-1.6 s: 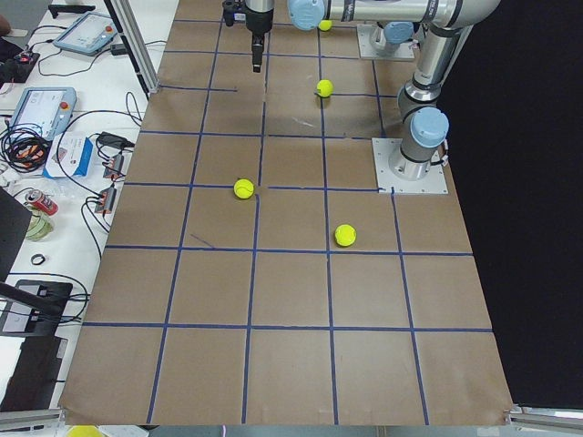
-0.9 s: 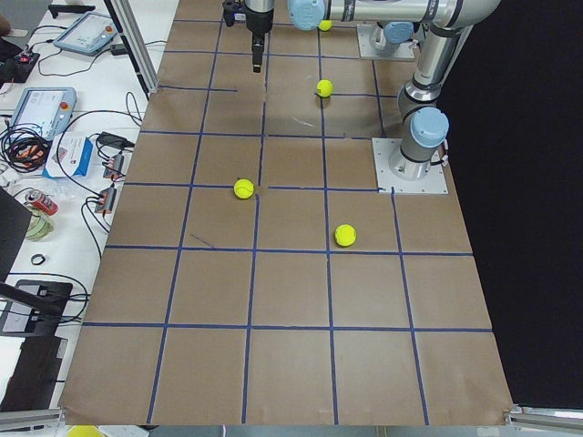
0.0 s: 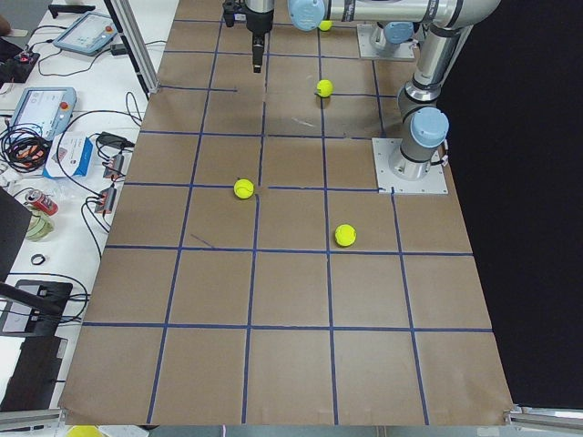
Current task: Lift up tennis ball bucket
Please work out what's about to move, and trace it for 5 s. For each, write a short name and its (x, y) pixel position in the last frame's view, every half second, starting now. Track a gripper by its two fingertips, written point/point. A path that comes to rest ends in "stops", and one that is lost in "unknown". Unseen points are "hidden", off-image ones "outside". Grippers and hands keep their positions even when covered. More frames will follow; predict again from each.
robot's right gripper: outside outside outside outside (242, 7)/outside (243, 16)/(244, 5) (243, 17)/(244, 8) (240, 9)/(241, 5) (234, 32)/(232, 28) (241, 73)/(236, 69) (251, 88)/(244, 86)

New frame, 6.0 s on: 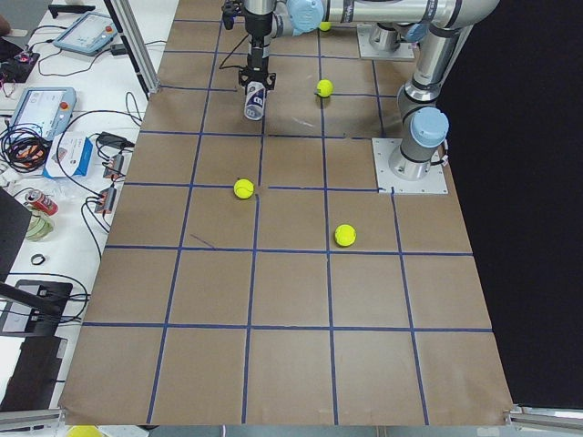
robot's left gripper: (257, 76)/(258, 58) (257, 79)/(258, 61) (255, 87)/(260, 66) (262, 93)/(266, 68) (261, 104)/(262, 78) (252, 107)/(250, 83) (251, 108)/(248, 85) (253, 105)/(251, 86) (253, 107)/(252, 92) (250, 94)/(249, 92) (238, 80)/(238, 79)
robot's right gripper: (265, 97)/(248, 94) (263, 87)/(242, 82) (255, 31)/(235, 22) outside outside stops

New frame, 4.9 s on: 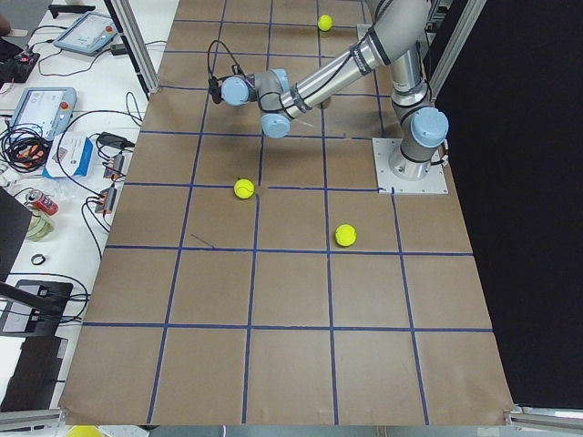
robot's left gripper: (241, 82)/(241, 81) (232, 70)/(232, 69) (230, 64)/(229, 63) (228, 62)/(228, 62) (229, 62)/(230, 61) (230, 65)/(232, 58) (228, 61)/(232, 47) (239, 55)/(241, 39) (263, 72)/(263, 55) (271, 76)/(271, 59) (272, 76)/(272, 58)

